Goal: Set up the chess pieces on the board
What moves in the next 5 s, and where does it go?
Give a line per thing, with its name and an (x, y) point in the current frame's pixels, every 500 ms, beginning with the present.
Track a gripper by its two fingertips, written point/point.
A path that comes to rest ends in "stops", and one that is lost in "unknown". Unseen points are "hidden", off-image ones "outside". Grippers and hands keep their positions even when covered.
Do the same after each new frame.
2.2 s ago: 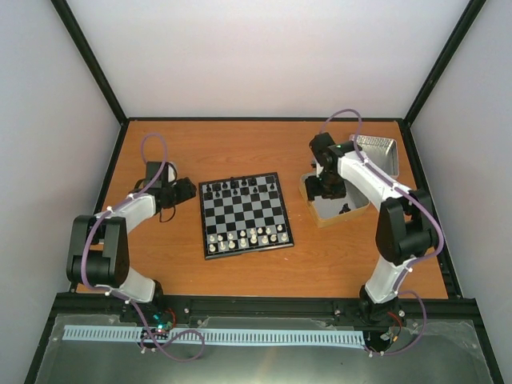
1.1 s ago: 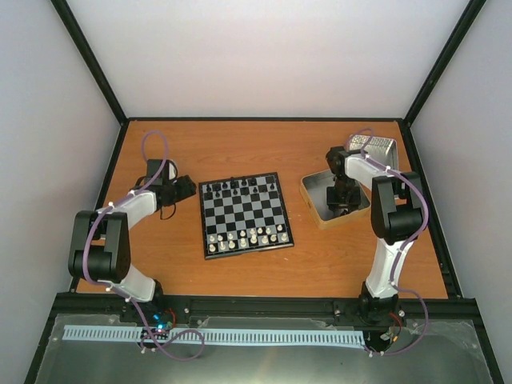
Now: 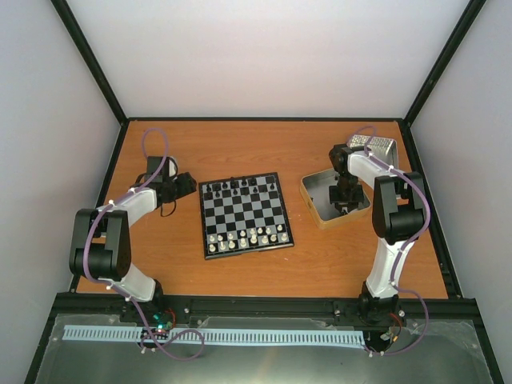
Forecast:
black chess bishop: (346, 208) (344, 206) (322, 181) (263, 162) (248, 154) (234, 146) (232, 145) (235, 162) hidden hidden hidden
black chess rook: hidden (313, 194) (326, 193) (335, 204) (334, 208) (334, 212) (336, 208) (332, 198) (329, 197) (326, 197) hidden
robot's left gripper: (181, 189)/(195, 182) (181, 189)/(195, 182) (182, 191)/(197, 184) (209, 171)/(219, 171) (233, 154)/(237, 154) (236, 151)/(237, 150) (236, 151)/(237, 151) (237, 166)/(238, 167) (236, 165)/(238, 168) (192, 170)/(205, 167) (185, 184)/(198, 178)
robot's right gripper: (341, 212)/(348, 211) (343, 202)/(345, 202) (318, 175)/(319, 176) (261, 153)/(262, 153) (238, 139)/(239, 139) (232, 141)/(232, 141) (229, 142)/(234, 141) (233, 159)/(237, 158) (236, 159)/(237, 159) (263, 163)/(264, 162) (258, 173)/(259, 173)

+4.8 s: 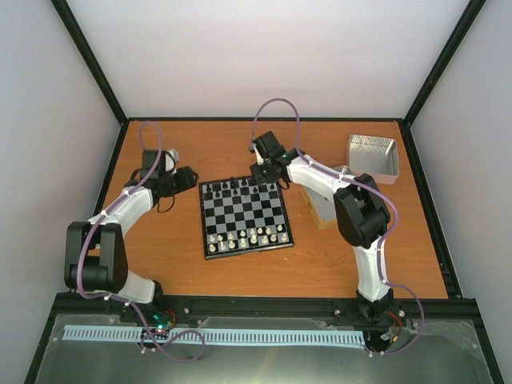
black chess rook: hidden hidden hidden (335, 206) (338, 202) hidden hidden hidden (245, 160) (244, 163) (243, 166)
robot's left gripper: (184, 182)/(198, 176) (185, 186)/(198, 179) (186, 187)/(199, 180) (187, 187)/(200, 181) (186, 188)/(200, 182) (186, 188)/(200, 182) (186, 189)/(200, 182) (201, 159)/(212, 154) (236, 161)/(241, 153) (242, 164)/(244, 156) (244, 164)/(244, 161)
robot's right gripper: (259, 172)/(260, 172) (258, 175)/(259, 175) (258, 178)/(261, 176) (276, 161)/(290, 160) (322, 197)/(341, 197) (325, 198)/(337, 201) (326, 194)/(329, 196) (309, 178)/(311, 178) (251, 164)/(252, 163) (243, 166)/(244, 165) (242, 170)/(243, 169)

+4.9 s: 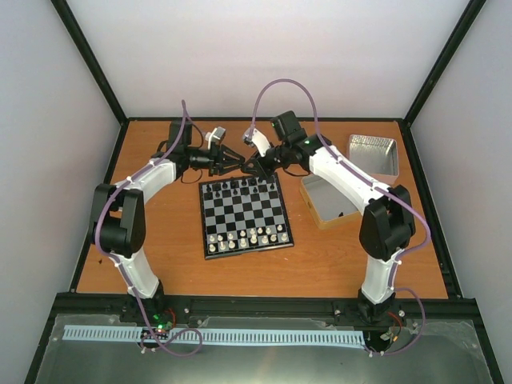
black chess rook: (242, 166) (243, 166) (244, 166) (243, 151) (241, 142) (241, 140) (241, 141) (250, 151) (267, 170) (271, 176) (271, 178)
robot's left gripper: (244, 165)/(244, 161) (243, 167)/(244, 164) (244, 164)/(244, 162) (241, 152)/(240, 149) (238, 141)/(237, 138) (238, 139)/(237, 136) (239, 140)/(237, 134) (208, 152)/(212, 138) (180, 190)/(191, 179) (179, 196)/(190, 184) (180, 198)/(191, 186)
robot's right gripper: (242, 170)/(243, 169) (243, 170)/(244, 169) (242, 170)/(252, 163) (243, 144)/(253, 147) (241, 137)/(244, 139) (241, 141)/(243, 144) (241, 140)/(242, 141) (261, 150)/(262, 151) (274, 177)/(276, 177) (272, 180)/(274, 180) (271, 179)/(275, 179)

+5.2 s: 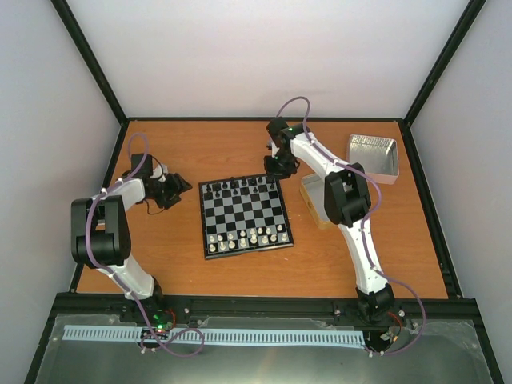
black chess pawn: hidden hidden (341, 214) (341, 214) (341, 215) (341, 218) (341, 219) (341, 219) (338, 218) (327, 214) (322, 219)
robot's left gripper: (180, 198)/(191, 187) (180, 199)/(192, 187) (180, 199)/(191, 187) (174, 191)/(186, 179) (168, 190)/(180, 179) (166, 186)/(178, 175) (165, 184)/(178, 173) (165, 184)/(178, 173) (163, 182)/(175, 171) (162, 191)/(175, 180) (163, 193)/(176, 182)
robot's right gripper: (268, 180)/(275, 180) (276, 174)/(287, 175) (323, 188)/(337, 189) (325, 211)/(335, 211) (321, 224)/(333, 224) (326, 223)/(327, 223) (319, 194)/(325, 195) (353, 180)/(372, 184) (359, 200)/(366, 202) (358, 219)/(358, 219) (347, 226)/(360, 234)

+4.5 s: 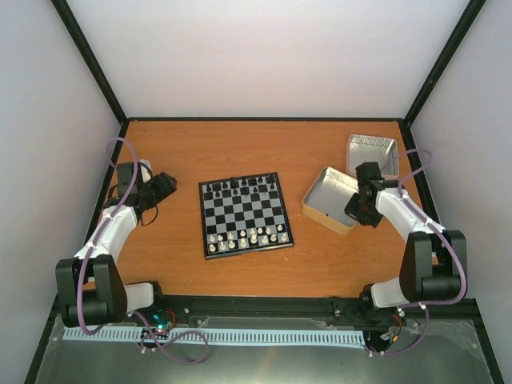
black chess pawn: (326, 214) (322, 219) (317, 222) (312, 221) (303, 212) (303, 215) (304, 217) (305, 218) (305, 218) (305, 218) hidden
yellow metal tin: (332, 200) (329, 204) (326, 208) (324, 206) (318, 201) (321, 205) (325, 209) stops
robot's right gripper: (358, 219)/(358, 219) (347, 226)/(360, 235) (347, 207)/(366, 210) (343, 196)/(357, 196) (353, 209)/(360, 211) (353, 225)/(363, 232) (349, 190)/(361, 197) (309, 209)/(316, 210) (303, 215)/(310, 216) (303, 217)/(308, 218) (308, 212)/(310, 213)

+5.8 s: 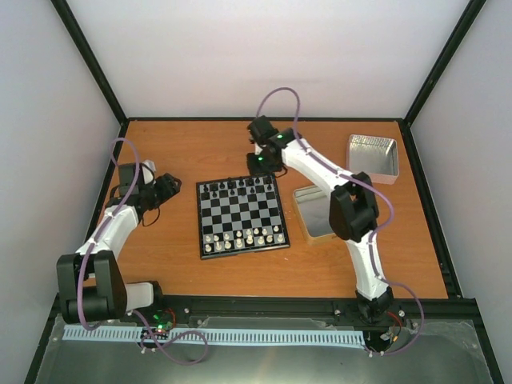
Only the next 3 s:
robot's left gripper: (167, 192)/(181, 182) (170, 200)/(184, 190) (173, 203)/(186, 193) (173, 203)/(186, 193) (170, 201)/(183, 191) (154, 182)/(177, 173) (127, 180)/(158, 176)
robot's right gripper: (254, 172)/(256, 172) (222, 187)/(223, 186) (222, 192)/(223, 191) (221, 192)/(222, 192) (216, 188)/(224, 184) (268, 181)/(286, 177) (350, 193)/(389, 194)

